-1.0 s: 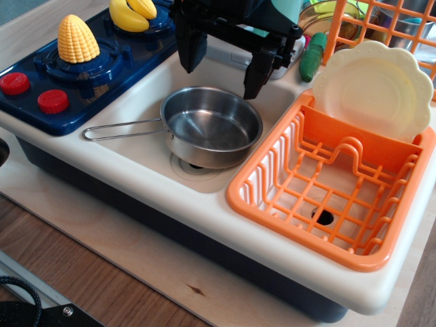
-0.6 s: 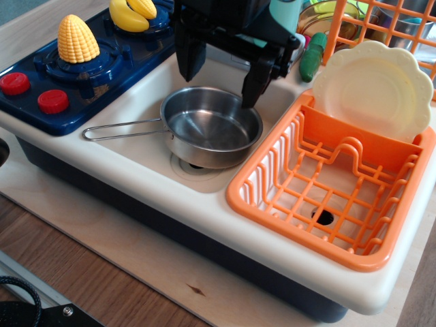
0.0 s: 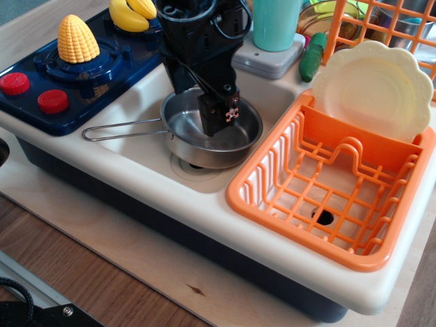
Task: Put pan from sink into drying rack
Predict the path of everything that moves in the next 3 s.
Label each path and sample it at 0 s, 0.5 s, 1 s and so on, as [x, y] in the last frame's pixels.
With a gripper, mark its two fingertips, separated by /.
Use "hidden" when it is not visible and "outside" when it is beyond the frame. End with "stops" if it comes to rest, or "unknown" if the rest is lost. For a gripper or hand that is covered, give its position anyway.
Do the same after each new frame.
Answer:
small steel pan with wire handle: [203, 127] [203, 127] [203, 127] [185, 129] [169, 91] [234, 90] [307, 119]
black robot gripper: [180, 95]/[208, 136] [180, 119]/[207, 157] [189, 144]/[216, 185] [196, 161]/[205, 176] [202, 125]/[209, 134] [273, 122]/[282, 130] [352, 149]/[365, 158]

